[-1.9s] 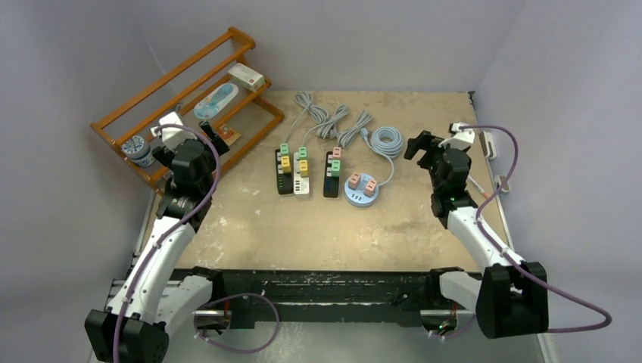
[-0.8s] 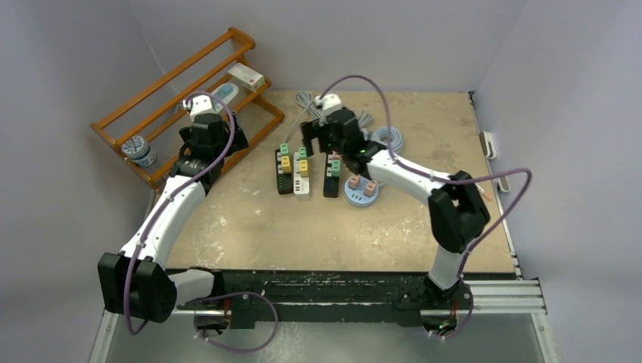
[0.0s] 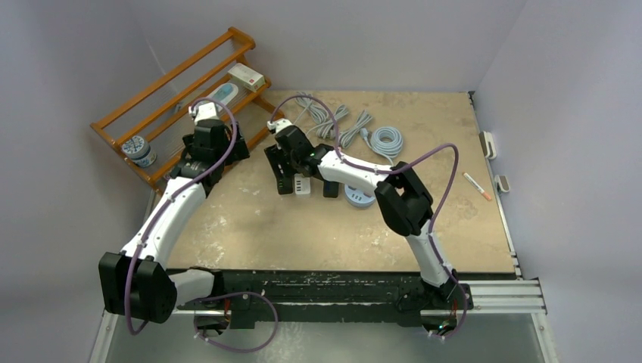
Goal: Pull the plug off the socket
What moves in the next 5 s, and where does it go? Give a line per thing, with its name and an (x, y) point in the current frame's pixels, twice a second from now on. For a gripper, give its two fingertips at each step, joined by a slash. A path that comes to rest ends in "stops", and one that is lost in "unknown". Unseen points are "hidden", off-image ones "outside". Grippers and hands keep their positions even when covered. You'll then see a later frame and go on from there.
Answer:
black power strip: (284, 171) (283, 171) (281, 171) (280, 171) (280, 173) (280, 174) (283, 178) (285, 180) (288, 183) stops
robot's left gripper: (211, 155)/(241, 146) (238, 130)/(267, 135) (241, 123)/(268, 134) (180, 133)/(213, 118) (236, 115)/(268, 124) (227, 88)/(259, 91) (194, 98)/(229, 89) (219, 91)/(250, 99) (181, 84)/(205, 70) (207, 86)/(237, 80) (225, 80)/(252, 92)
robot's right gripper: (275, 172)/(292, 163) (277, 172)/(291, 166) (280, 172)/(289, 167) (281, 170)/(286, 168) (281, 172)/(286, 169) (282, 172)/(287, 169) (285, 176)/(290, 173) (288, 176)/(293, 173) (293, 185)/(298, 182) (293, 182)/(298, 179) (290, 186)/(295, 183)

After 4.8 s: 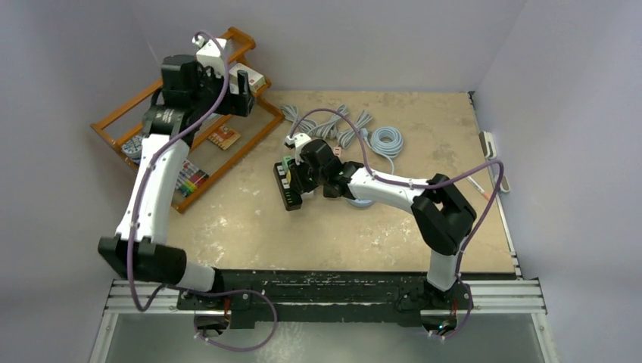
black power strip: (287, 185) (286, 185) (284, 185) (281, 180) (278, 173) (279, 170) (280, 171) (281, 171) (271, 163) stops
yellow plug: (290, 175) (289, 175) (288, 175) (286, 170) (284, 162) (283, 158) (282, 156) (279, 155) (274, 149) stops
green plug: (288, 161) (286, 161) (285, 161) (282, 156) (280, 149) (279, 145) (277, 145) (277, 145) (272, 137) stops
robot's left gripper: (227, 93)/(256, 98) (208, 75)/(234, 77) (192, 131)/(220, 122) (221, 161)/(242, 152) (246, 178)/(259, 163) (260, 178)/(268, 162) (270, 177)/(276, 164) (272, 165)/(273, 162) (259, 156)/(262, 153) stops
robot's right gripper: (292, 185)/(296, 181) (289, 185)/(293, 181) (289, 184)/(293, 180) (286, 181)/(290, 178) (285, 172)/(289, 168) (283, 168)/(287, 164) (282, 166)/(286, 162) (277, 164)/(277, 164) (276, 160)/(291, 149) (264, 143)/(279, 132) (270, 155)/(280, 150)

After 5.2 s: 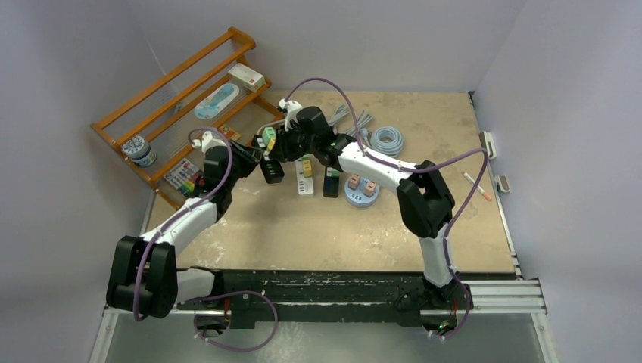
black power strip: (268, 159) (272, 162) (276, 168) (271, 172) (268, 178) (268, 177) (269, 175) stops
yellow plug: (272, 144) (276, 145) (272, 143) (315, 140) (409, 159) (432, 162) (432, 148) (432, 140) stops
green plug: (268, 133) (271, 137) (273, 145) (273, 150) (270, 155) (270, 155) (271, 153) (272, 152) (274, 152) stops
robot's left gripper: (258, 154)/(261, 150) (259, 156)/(267, 146) (266, 158)/(268, 156) (261, 167)/(263, 163) (256, 171)/(259, 167) (256, 170)/(259, 166) (257, 167)/(260, 163) (259, 163)/(263, 160) (260, 158)/(264, 156) (260, 160)/(264, 157) (260, 164)/(268, 159)
robot's right gripper: (272, 154)/(276, 152) (274, 156)/(279, 154) (271, 156)/(275, 153) (317, 142)/(321, 141) (400, 166)/(403, 169) (425, 164)/(428, 169) (427, 146)/(434, 161) (358, 110)/(376, 113) (277, 127)/(294, 120) (268, 144)/(278, 140) (271, 144)/(274, 143)

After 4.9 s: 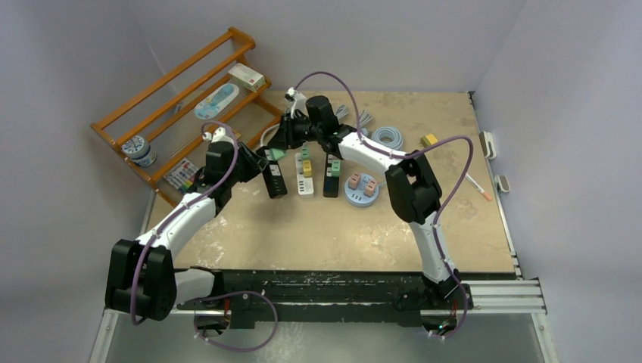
black power strip: (272, 173) (276, 172) (278, 171) (275, 171) (274, 171) (273, 174) (284, 164) (269, 169) (262, 173) stops
green plug: (278, 153) (280, 152) (281, 151) (276, 152) (272, 152) (270, 155) (287, 142) (333, 136) (374, 151) (398, 178) (400, 187)
robot's left gripper: (261, 163)/(265, 161) (262, 165)/(272, 158) (276, 168)/(280, 165) (271, 169)/(276, 165) (271, 168)/(275, 164) (269, 172)/(274, 168) (281, 159)/(285, 156) (260, 170)/(265, 165) (257, 172)/(263, 167) (258, 174)/(263, 169) (262, 176)/(267, 171)
robot's right gripper: (270, 144)/(274, 143) (273, 142)/(276, 142) (272, 141)/(275, 141) (270, 143)/(283, 140) (270, 147)/(283, 143) (273, 153)/(277, 152) (289, 140)/(294, 138) (343, 124)/(347, 123) (376, 149)/(379, 150) (400, 175)/(402, 178) (399, 190)/(402, 193)

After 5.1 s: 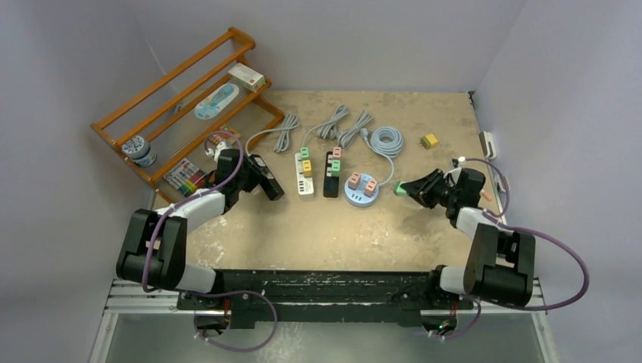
green plug: (401, 189) (418, 194) (428, 197) (429, 198) (429, 198) hidden hidden hidden hidden (429, 198) hidden
robot's left gripper: (262, 176)/(267, 171) (264, 179)/(269, 174) (257, 177)/(266, 170) (240, 168)/(257, 156) (243, 116)/(266, 114) (246, 112)/(269, 116) (240, 112)/(265, 116) (221, 103)/(250, 108) (217, 103)/(245, 106) (224, 105)/(251, 109) (251, 153)/(272, 145)
robot's right gripper: (402, 185)/(405, 189) (421, 189)/(423, 193) (432, 182)/(441, 200) (419, 150)/(440, 165) (325, 142)/(351, 136) (306, 153)/(329, 143) (303, 154)/(327, 144) (289, 154)/(312, 143) (290, 165)/(312, 158) (291, 161)/(306, 156) (298, 157)/(303, 156)

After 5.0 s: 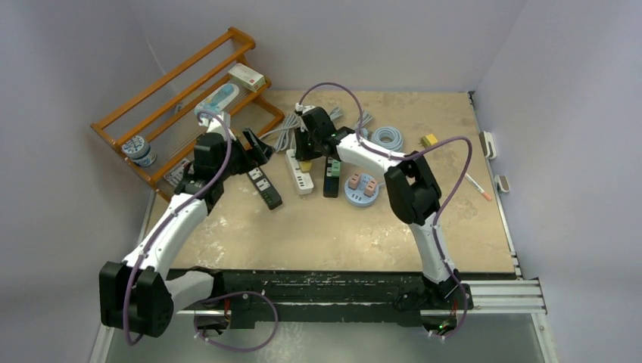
white power strip: (299, 171) (291, 162) (293, 156) (299, 153) (287, 166) (285, 165) stops
green plug: hidden (290, 138) (293, 133) (301, 131) (330, 111) (409, 152) (405, 188) (403, 203) stops
yellow plug: (305, 164) (298, 154) (301, 149) (308, 147) (297, 158) (295, 158) (295, 160) (295, 160) (295, 160) stops
robot's left gripper: (253, 157)/(274, 149) (278, 164)/(297, 156) (278, 165)/(296, 157) (297, 160)/(301, 157) (284, 173)/(290, 169) (282, 171)/(288, 167) stops
robot's right gripper: (298, 156)/(303, 155) (289, 145)/(294, 143) (294, 139)/(299, 138) (300, 138)/(305, 136) (318, 106)/(323, 104) (406, 162)/(409, 164) (399, 201)/(402, 205) (398, 191)/(413, 205) (325, 139)/(347, 138) (290, 169)/(305, 163) (285, 166)/(296, 162)

